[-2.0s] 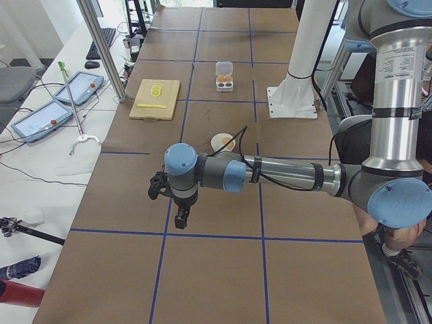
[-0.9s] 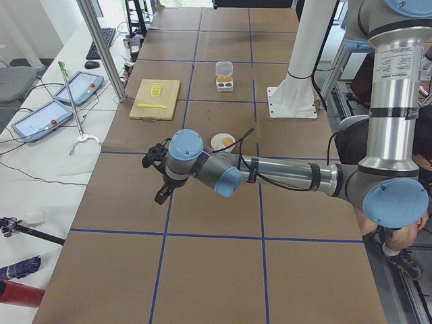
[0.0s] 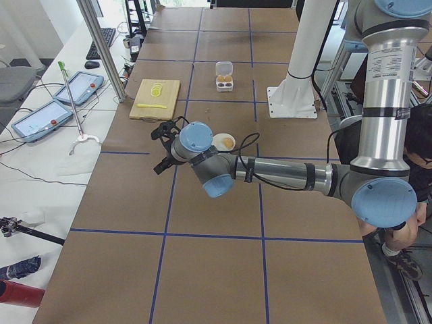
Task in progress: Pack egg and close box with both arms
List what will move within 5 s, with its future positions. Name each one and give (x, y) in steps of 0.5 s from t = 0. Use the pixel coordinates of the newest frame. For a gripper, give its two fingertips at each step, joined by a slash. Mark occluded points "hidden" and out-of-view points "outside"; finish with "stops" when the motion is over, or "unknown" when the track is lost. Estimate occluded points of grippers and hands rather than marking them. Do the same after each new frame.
robot's left gripper: (162, 168)/(179, 154) (185, 147)/(197, 132) (202, 143)/(210, 129) (208, 143)/(214, 132) (215, 144)/(220, 134) (220, 145)/(225, 136) (222, 147)/(227, 138) stops

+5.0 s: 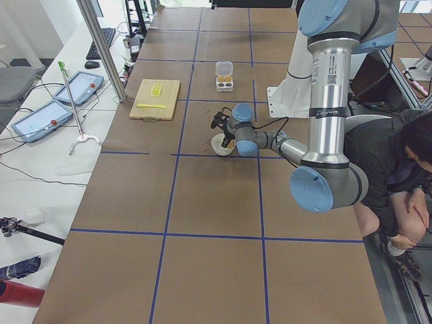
brown egg: (229, 144) (229, 144) (229, 144) (228, 145) (228, 145) (228, 145) (228, 145) (228, 145) (228, 145) (220, 130) (210, 110)
robot's left gripper: (224, 146)/(228, 139) (222, 144)/(226, 138) (221, 144)/(225, 138) (221, 147)/(226, 138) (219, 149)/(224, 139) (219, 148)/(223, 140) (219, 149)/(224, 139) (220, 150)/(226, 141) (222, 149)/(226, 142) (220, 144)/(224, 137) (211, 121)/(216, 114)

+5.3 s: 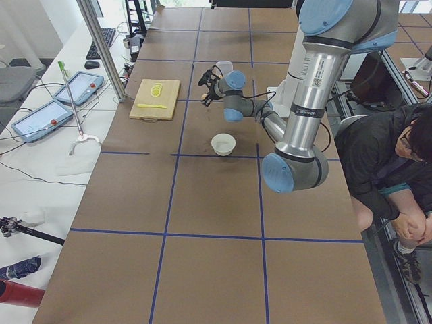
brown egg: (205, 98) (209, 89) (214, 80) (219, 73) (221, 75) (224, 76) (226, 78) (227, 80) stops
robot's left gripper: (204, 102)/(208, 96) (213, 73)/(218, 67) (217, 72)/(223, 67) (216, 76)/(222, 72) (218, 77)/(223, 74) (220, 77)/(226, 74) (223, 77)/(229, 75) (224, 78)/(230, 75) (225, 78)/(232, 74) (222, 73)/(234, 67) (210, 71)/(222, 64)

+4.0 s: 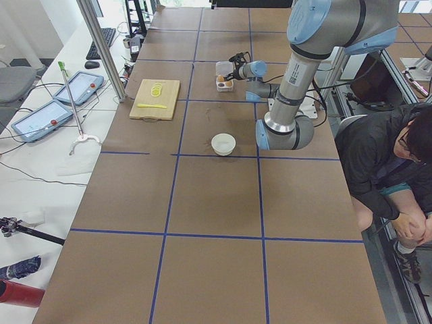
robot's left gripper: (225, 78)/(232, 74) (222, 73)/(234, 67) (210, 71)/(222, 64) (197, 82)/(209, 74) (173, 108)/(183, 97) (158, 154)/(166, 140) (170, 206)/(177, 184) (179, 222)/(187, 199) (178, 221)/(187, 198) stops
robot's right gripper: (213, 10)/(211, 3) (213, 10)/(211, 3) (212, 10)/(211, 3) (212, 9)/(210, 3) (212, 9)/(210, 3) (212, 9)/(210, 3) (211, 9)/(210, 4) (212, 24)/(213, 19) (217, 46)/(218, 41) (220, 57)/(220, 51) (223, 65)/(223, 59)

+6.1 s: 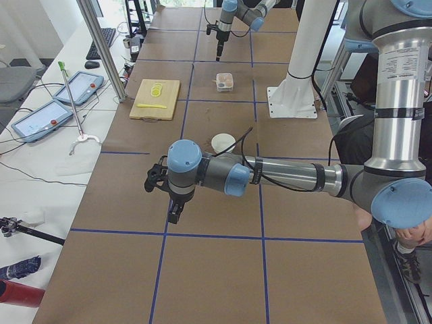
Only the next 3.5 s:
robot's left gripper: (176, 219)/(185, 196) (176, 219)/(186, 197) (177, 221)/(186, 198) (178, 222)/(187, 199) (178, 224)/(187, 201) (181, 230)/(189, 207) stops
robot's right gripper: (218, 61)/(218, 55) (213, 47)/(212, 40) (211, 22)/(209, 15) (215, 5)/outside (223, 3)/outside stops

